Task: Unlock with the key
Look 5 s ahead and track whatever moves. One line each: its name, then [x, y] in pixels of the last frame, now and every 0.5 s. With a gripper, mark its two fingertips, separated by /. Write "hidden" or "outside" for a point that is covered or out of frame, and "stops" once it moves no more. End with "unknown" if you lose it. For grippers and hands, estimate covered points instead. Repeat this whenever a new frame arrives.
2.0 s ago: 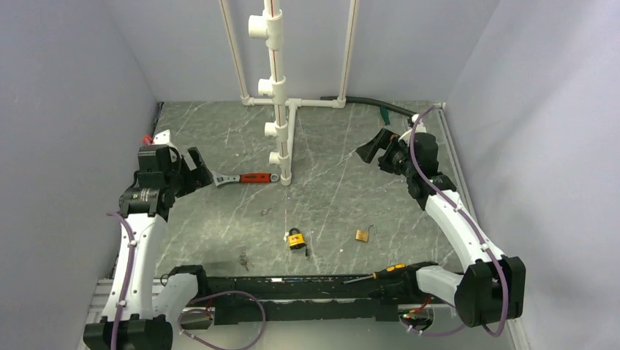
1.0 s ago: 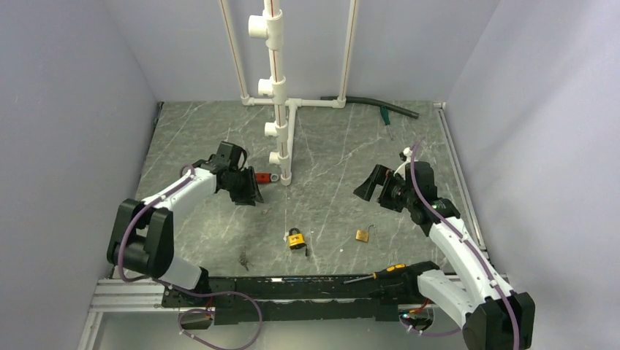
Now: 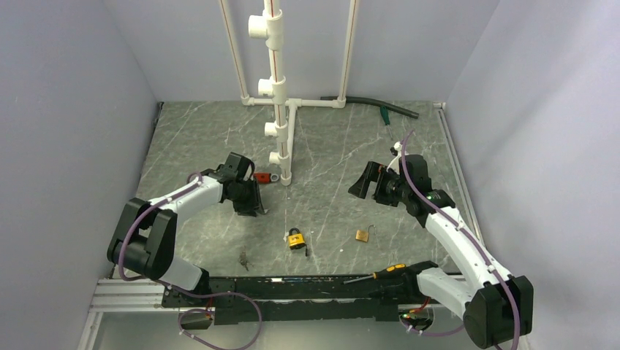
small metal keys on a ring: [243, 259] [243, 259] [243, 259] [243, 259] [243, 259] [243, 259] [249, 253] [253, 248] stops
robot's left gripper: [256, 214]/[264, 213] [259, 210]/[265, 208] [261, 211]/[266, 210] [232, 228]/[252, 221] [230, 257]/[244, 252] [237, 255]/[246, 253] [243, 253]/[243, 253] [252, 242]/[252, 242] [244, 245]/[258, 241] [252, 245]/[254, 245] [256, 242]/[256, 242]
robot's right gripper: [350, 190]/[372, 196] [350, 190]/[372, 196] [350, 190]/[373, 196] [350, 192]/[373, 198] [350, 196]/[372, 202] [349, 199]/[372, 204] [349, 201]/[371, 207] [347, 203]/[370, 208] [341, 207]/[363, 210] stops

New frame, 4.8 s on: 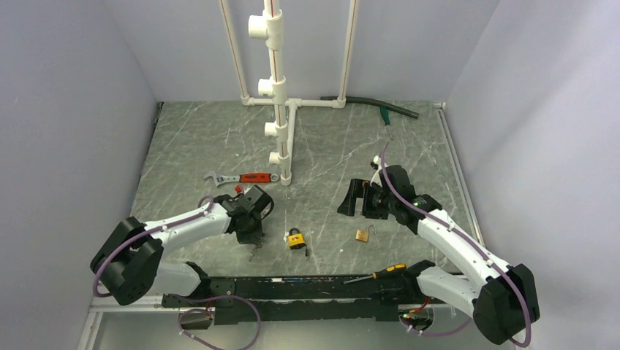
small metal keys on a ring: [255, 248] [255, 249] [254, 250] [255, 251] [256, 250] [270, 234] [284, 212] [297, 195] [305, 190] [306, 189] [300, 204]
robot's left gripper: [257, 242]/[257, 242] [259, 234]/[259, 234] [252, 243]/[262, 243] [255, 249]/[260, 249] [258, 247]/[258, 247] [269, 236]/[269, 236] [281, 219]/[281, 219] [299, 200]/[299, 200] [306, 194]/[306, 194] [307, 191]/[307, 191] [292, 199]/[309, 192]
robot's right gripper: [339, 210]/[362, 212] [331, 213]/[353, 213] [327, 216]/[349, 215] [327, 217]/[349, 217] [327, 217]/[349, 217] [322, 219]/[344, 216] [307, 228]/[327, 219] [299, 219]/[315, 212] [299, 207]/[308, 204] [303, 201]/[304, 201] [307, 203]/[307, 203]

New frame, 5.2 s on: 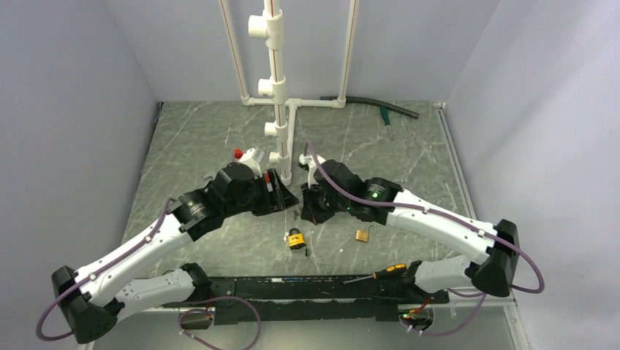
small metal keys on a ring: [297, 212] [307, 245] [306, 249] [307, 252] [308, 252] [308, 248] [307, 239] [289, 229] [261, 223] stops
robot's left gripper: [280, 204]/[297, 201] [296, 228]/[302, 236] [303, 231]/[304, 239] [306, 238]/[305, 242] [308, 245]/[308, 246] [308, 241]/[308, 241] [302, 233]/[302, 233] [287, 222]/[287, 222] [261, 217]/[261, 217] stops
robot's right gripper: [303, 216]/[303, 216] [306, 250]/[307, 250] [310, 257]/[310, 257] [310, 257]/[310, 256] [310, 254]/[310, 254] [310, 248]/[312, 245] [316, 229]/[336, 210] [313, 219]/[337, 209] [302, 230]/[330, 225] [286, 239]/[312, 234] [288, 242]/[307, 238]

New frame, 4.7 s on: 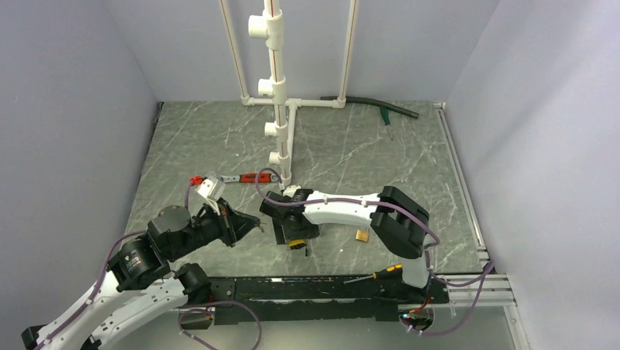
small metal keys on a ring: [261, 226] [261, 226] [268, 219] [284, 204] [300, 186] [304, 189] [313, 210] [312, 214] stops
yellow and black padlock: [296, 239] [296, 240] [309, 215] [328, 182] [337, 157] [330, 159] [325, 203] [320, 206] [317, 205] stops
robot's left gripper: [259, 219]/[259, 219] [259, 220]/[259, 220] [263, 219]/[263, 219] [282, 200]/[282, 200] [303, 179]/[303, 179] [304, 182]/[304, 182] [312, 211]/[312, 211] [318, 216]/[318, 216] [312, 214]/[312, 214] stops
robot's right gripper: [286, 241]/[309, 237] [291, 242]/[303, 239] [300, 220]/[313, 220] [331, 166]/[341, 175] [337, 153]/[345, 163] [324, 159]/[337, 166] [316, 204]/[329, 211] [310, 205]/[323, 213] [310, 204]/[322, 212] stops

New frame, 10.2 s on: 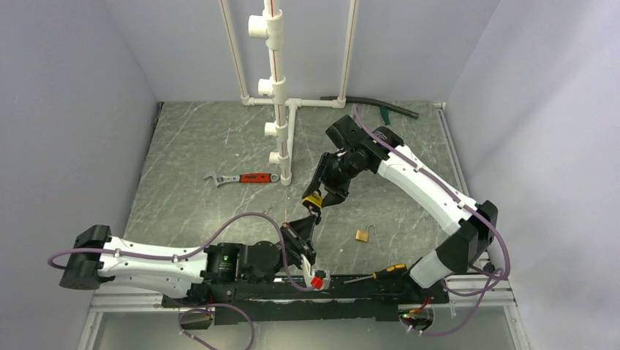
small metal keys on a ring: [314, 216] [314, 215] [312, 210] [314, 208] [316, 208] [314, 203] [286, 188] [290, 190] [315, 194] [320, 180] [325, 167]
yellow and black padlock: [313, 200] [318, 200] [323, 192] [317, 183] [320, 189] [327, 181] [359, 148] [362, 165] [352, 168] [353, 158] [354, 150]
robot's left gripper: [315, 218]/[315, 218] [312, 221]/[312, 221] [316, 212]/[316, 212] [318, 212]/[318, 212] [320, 212]/[320, 212] [322, 203]/[322, 203] [285, 187]/[285, 187] [289, 185]/[289, 185] [314, 192]/[314, 192] [318, 181]/[318, 181] [324, 164]/[324, 164]
robot's right gripper: [306, 197]/[318, 205] [310, 199]/[322, 206] [317, 191]/[330, 196] [309, 181]/[323, 185] [312, 191]/[325, 193] [318, 181]/[332, 183] [354, 144]/[367, 150] [357, 158]/[368, 167] [347, 161]/[354, 172] [348, 143]/[351, 155] [352, 142]/[352, 153]

